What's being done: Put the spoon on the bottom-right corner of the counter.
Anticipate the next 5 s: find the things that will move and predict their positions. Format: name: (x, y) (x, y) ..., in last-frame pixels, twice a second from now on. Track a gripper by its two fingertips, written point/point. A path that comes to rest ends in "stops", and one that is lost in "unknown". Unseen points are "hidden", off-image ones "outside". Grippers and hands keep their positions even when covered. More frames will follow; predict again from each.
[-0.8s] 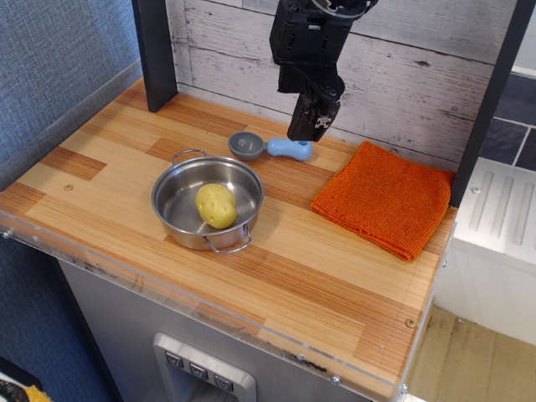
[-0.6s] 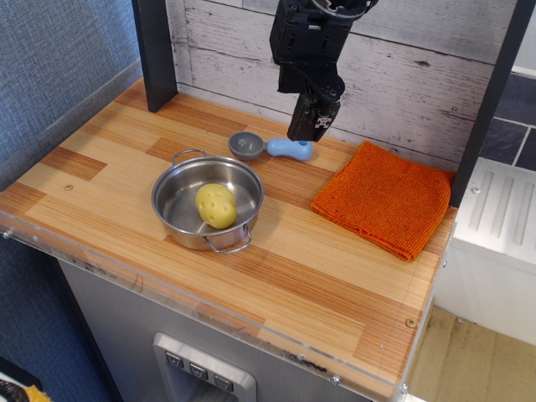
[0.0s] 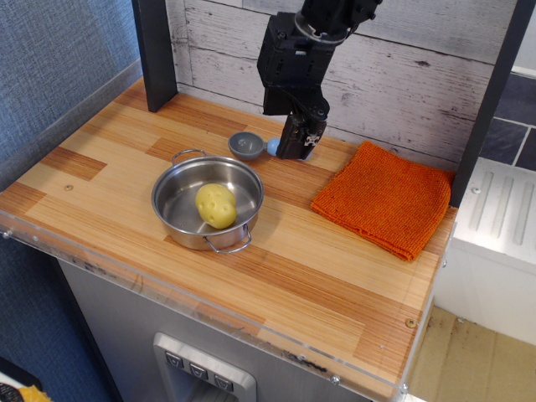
gray spoon with blue handle: (270, 147) (269, 147) (266, 150) (263, 154) (258, 144) (268, 126) (295, 124) (315, 173) (309, 241) (307, 284) (307, 299)
black robot gripper: (290, 158)/(276, 118) (293, 163)/(276, 124) (288, 181)/(270, 145) (273, 169)/(266, 155) (268, 159)/(263, 145) (278, 143)/(273, 129) (304, 144)/(299, 129) (323, 196)/(322, 178) (317, 265)/(317, 245) (314, 307)/(316, 286) (315, 320)/(319, 281)

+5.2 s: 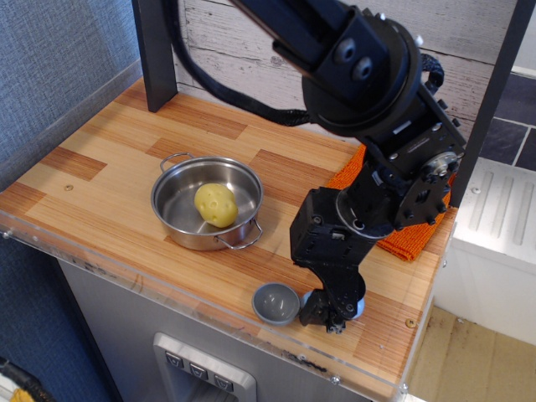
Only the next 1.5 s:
black robot gripper: (316, 324)/(320, 276) (319, 314)/(324, 260) (332, 260)/(337, 203) (332, 234)/(337, 177)

